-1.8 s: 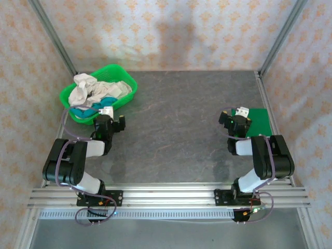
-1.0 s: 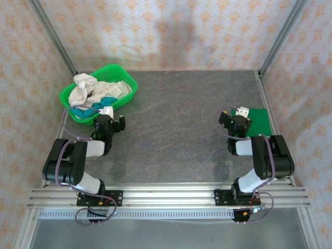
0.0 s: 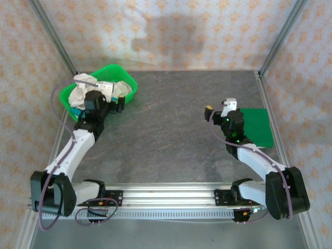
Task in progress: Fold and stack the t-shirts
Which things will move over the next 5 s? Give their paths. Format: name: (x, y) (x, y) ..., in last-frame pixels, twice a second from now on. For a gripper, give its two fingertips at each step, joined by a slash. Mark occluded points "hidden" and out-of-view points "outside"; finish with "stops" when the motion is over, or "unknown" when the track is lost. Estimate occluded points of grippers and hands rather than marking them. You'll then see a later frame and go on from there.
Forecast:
white t-shirt: (83, 90) (83, 90) (78, 97) (73, 102) (69, 105) (69, 105) (69, 105) (69, 104) (74, 88) (88, 85) (104, 87)
green plastic basket: (99, 94) (99, 94) (92, 97) (86, 99) (82, 99) (82, 99) (82, 99) (82, 99) (82, 99) (90, 100) (99, 102)
beige t-shirt: (105, 93) (105, 93) (99, 97) (92, 99) (89, 99) (89, 99) (89, 99) (89, 99) (89, 98) hidden hidden
teal t-shirt: (93, 107) (93, 107) (99, 109) (100, 109) (99, 107) (99, 107) (99, 107) (99, 107) (99, 107) (103, 106) (109, 104)
robot's left gripper: (100, 92)/(120, 96) (112, 91)/(127, 99) (119, 98)/(123, 101) (115, 92)/(117, 93) (107, 87)/(109, 88) (96, 88)/(110, 88) (62, 100)/(80, 92) (74, 103)/(74, 103) (70, 59)/(70, 59) (126, 52)/(127, 52) (151, 56)/(152, 56)
robot's right gripper: (210, 107)/(229, 106) (179, 112)/(196, 103) (180, 114)/(196, 105) (180, 114)/(196, 105) (180, 114)/(196, 105) (179, 114)/(195, 106) (175, 112)/(191, 103) (175, 111)/(192, 102) (176, 111)/(192, 101) (175, 112)/(191, 102) (173, 113)/(189, 104)

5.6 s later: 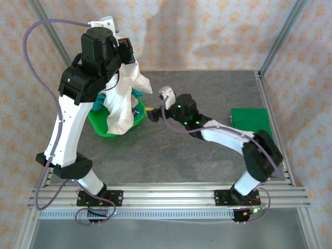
white t-shirt: (122, 89) (124, 84) (126, 78) (132, 57) (197, 74) (199, 107) (198, 116) (196, 118) (185, 118) (178, 117) (177, 115)
green plastic basket: (110, 104) (110, 104) (110, 104) (110, 104) (110, 104) (110, 104) (97, 106) (83, 108) (80, 108) stops
beige t-shirt: hidden hidden hidden (110, 105) (110, 105) (110, 105) (96, 106) (82, 106) (80, 108) stops
teal t-shirt: (115, 102) (116, 102) (117, 103) (129, 105) (129, 105) (129, 105) (115, 110) (101, 115) (99, 115) stops
robot's left gripper: (125, 42)/(126, 42) (127, 44)/(128, 44) (88, 66)/(113, 57) (71, 87)/(95, 75) (115, 84)/(137, 78) (147, 92)/(164, 88) (139, 107)/(154, 102) (115, 107)/(129, 100) (115, 101)/(131, 93) (115, 112)/(132, 103) (141, 119)/(159, 115)
robot's right gripper: (147, 108)/(161, 97) (113, 95)/(120, 88) (110, 67)/(111, 66) (127, 18)/(128, 17) (192, 44)/(194, 44) (195, 85)/(196, 84) (193, 96)/(194, 96) (187, 98)/(188, 98) (176, 98)/(177, 98) (166, 92)/(181, 92) (184, 109)/(197, 112)

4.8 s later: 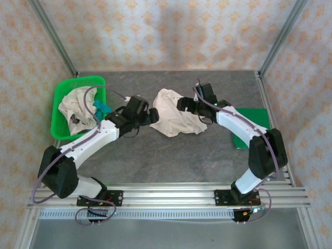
white t-shirt: (177, 115) (177, 115) (176, 115) (176, 104) (175, 92) (174, 93) (177, 101) (175, 87) (166, 59) (160, 69) (161, 93)
robot's left gripper: (136, 119)/(154, 114) (150, 117)/(166, 114) (157, 117)/(157, 117) (138, 84)/(138, 84) (114, 63)/(114, 63) (98, 42)/(98, 42) (101, 47)/(101, 47) (121, 35)/(121, 35) (88, 1)/(88, 1) (120, 94)/(120, 94) (124, 122)/(124, 122)
robot's right gripper: (180, 105)/(194, 107) (186, 114)/(195, 116) (191, 108)/(191, 108) (216, 72)/(216, 72) (239, 51)/(239, 51) (248, 48)/(248, 48) (251, 51)/(251, 51) (220, 42)/(220, 42) outside (210, 93)/(210, 93) (209, 121)/(209, 121)

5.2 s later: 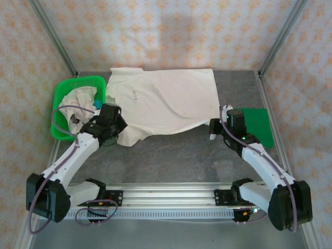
white t-shirt: (162, 103) (165, 111) (167, 115) (168, 114) (171, 112) stops
robot's left gripper: (121, 124)/(121, 124) (114, 139)/(121, 132) (116, 121)/(132, 112) (123, 112)/(139, 104) (133, 107)/(148, 99) (136, 103)/(151, 95) (115, 116)/(132, 107) (108, 153)/(119, 147) (114, 161)/(122, 156) (116, 159)/(122, 154) (119, 155)/(119, 155)
robot's right gripper: (212, 121)/(212, 121) (212, 127)/(219, 128) (204, 109)/(213, 110) (195, 99)/(200, 101) (208, 94)/(213, 97) (208, 91)/(219, 98) (211, 94)/(223, 102) (211, 102)/(223, 110) (211, 103)/(224, 111) (212, 104)/(224, 113) (213, 105)/(226, 113)

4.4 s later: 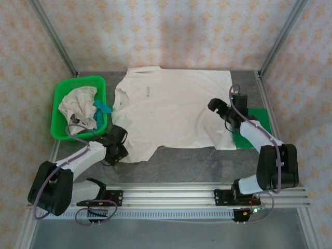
white t-shirt: (172, 112) (172, 112) (170, 113) (169, 115) (167, 116) (167, 117) (167, 117) (167, 117) (167, 116) (168, 115) (169, 111)
robot's left gripper: (116, 159)/(123, 154) (119, 155)/(119, 155) (113, 157)/(113, 157) (107, 163)/(107, 163) (108, 164)/(108, 164) (108, 164)/(108, 164) (108, 164)/(108, 164) (108, 164)/(108, 164) (109, 159)/(109, 159) (105, 151)/(105, 151) (107, 131)/(107, 131)
robot's right gripper: (212, 104)/(224, 112) (212, 105)/(225, 113) (225, 117)/(238, 127) (226, 144)/(236, 154) (223, 156)/(229, 163) (224, 155)/(229, 160) (224, 153)/(230, 160) (226, 159)/(230, 163) (232, 153)/(232, 153) (237, 151)/(237, 151) (238, 138)/(238, 138)

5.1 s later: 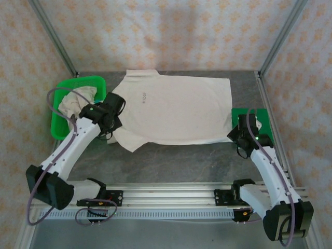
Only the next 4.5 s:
white t-shirt: (169, 110) (170, 107) (170, 105) (171, 103) (171, 102) stops
robot's left gripper: (108, 127)/(108, 127) (115, 110)/(115, 110) (120, 96)/(120, 96) (121, 88)/(121, 88) (119, 84)/(119, 84) (121, 83)/(121, 83) (122, 81)/(122, 81) (122, 83)/(122, 83) (127, 81)/(127, 81) (135, 79)/(135, 79)
robot's right gripper: (238, 136)/(238, 136) (235, 126)/(235, 126) (235, 117)/(235, 117) (233, 111)/(233, 111) (231, 105)/(231, 105) (228, 103)/(228, 103) (227, 99)/(227, 99) (225, 101)/(225, 101) stops

